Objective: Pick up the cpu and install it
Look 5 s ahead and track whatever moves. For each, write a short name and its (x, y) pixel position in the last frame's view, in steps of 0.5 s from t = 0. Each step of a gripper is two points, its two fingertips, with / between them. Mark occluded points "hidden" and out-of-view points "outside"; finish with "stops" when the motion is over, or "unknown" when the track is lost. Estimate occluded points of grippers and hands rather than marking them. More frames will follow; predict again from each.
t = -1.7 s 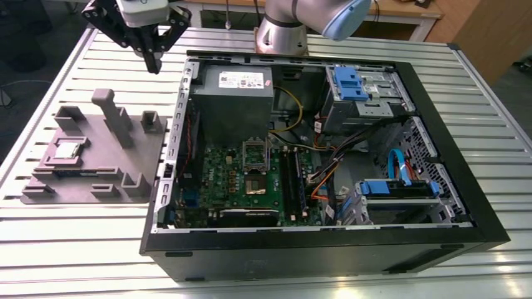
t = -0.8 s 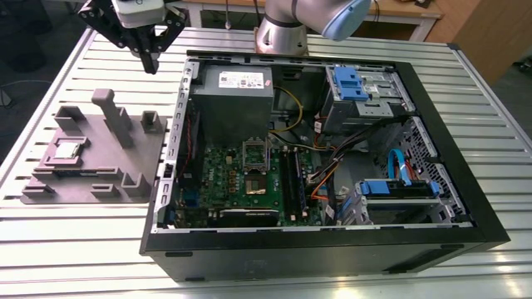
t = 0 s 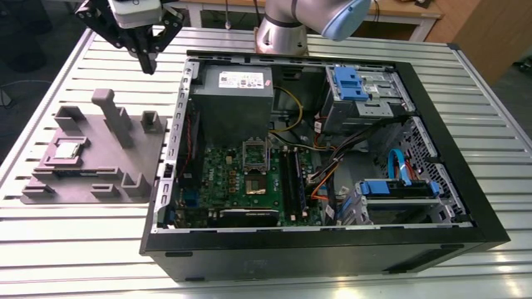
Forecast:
gripper: (154, 76)/(153, 76) (153, 76)/(152, 76) (152, 76)/(151, 76) (151, 76)/(150, 76) (150, 76)/(149, 76) (149, 77)/(148, 77) (147, 77)/(147, 77) (146, 77)/(145, 77) (144, 77)/(144, 77) stops

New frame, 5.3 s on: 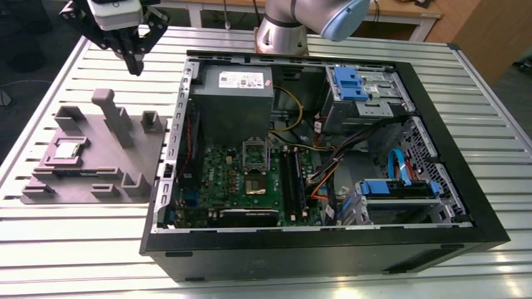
gripper: (140, 77)/(140, 77) (138, 78)/(138, 78) (136, 78)/(136, 78) (134, 78)/(134, 78) (132, 78)/(132, 78) (131, 78)/(130, 78) (130, 78)/(130, 78) (128, 78)/(128, 78) (125, 78)/(125, 78) (119, 79)/(119, 79) (108, 79)/(107, 79)

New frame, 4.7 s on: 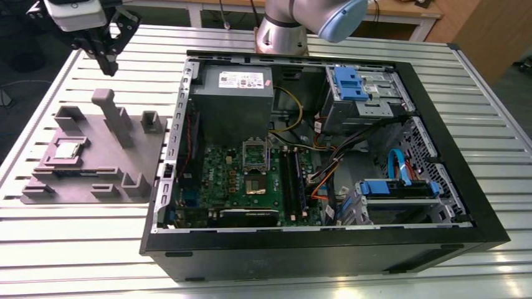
gripper: (116, 79)/(115, 79) (102, 79)/(101, 79) (88, 80)/(87, 80) (74, 81)/(73, 81) (61, 82)/(60, 82) (50, 85)/(49, 85) (40, 88)/(40, 88) (32, 88)/(31, 88) (26, 88)/(26, 88) stops

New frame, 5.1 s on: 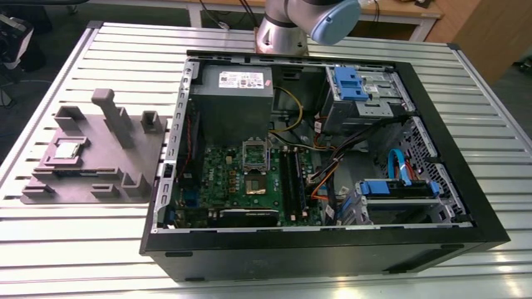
gripper: (24, 88)/(24, 88) (24, 88)/(24, 88) (30, 89)/(18, 88) (36, 89)/(12, 87) (40, 89)/(6, 87) (43, 92)/(8, 91) (45, 95)/(10, 94) (46, 96)/(12, 96) (46, 96)/(12, 96) (47, 97)/(13, 96) (49, 100)/(15, 100)

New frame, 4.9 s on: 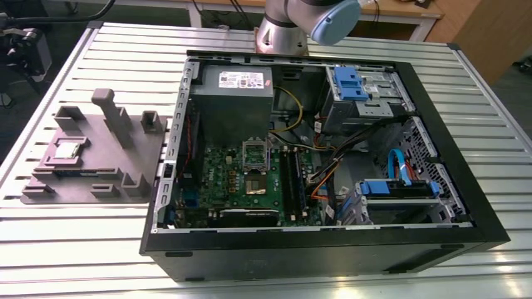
gripper: (49, 99)/(15, 99) (51, 104)/(17, 104) (54, 107)/(20, 107) (56, 111)/(24, 112) (59, 116)/(27, 116) (61, 118)/(29, 119) (61, 118)/(29, 119) (61, 119)/(29, 119) (62, 121)/(31, 121) (66, 124)/(35, 125) (69, 128)/(39, 129)

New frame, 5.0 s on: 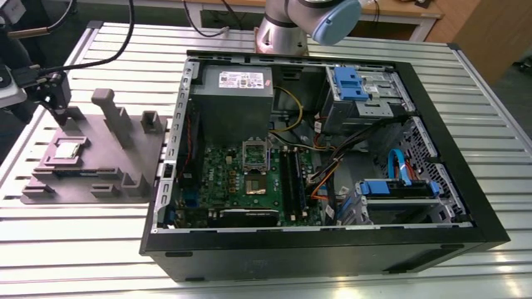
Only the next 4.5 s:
gripper: (69, 128)/(39, 129) (71, 132)/(41, 132) (71, 133)/(41, 133) (71, 133)/(41, 133) (71, 133)/(42, 133) (73, 136)/(44, 136) (76, 139)/(47, 139) (78, 143)/(50, 143) stops

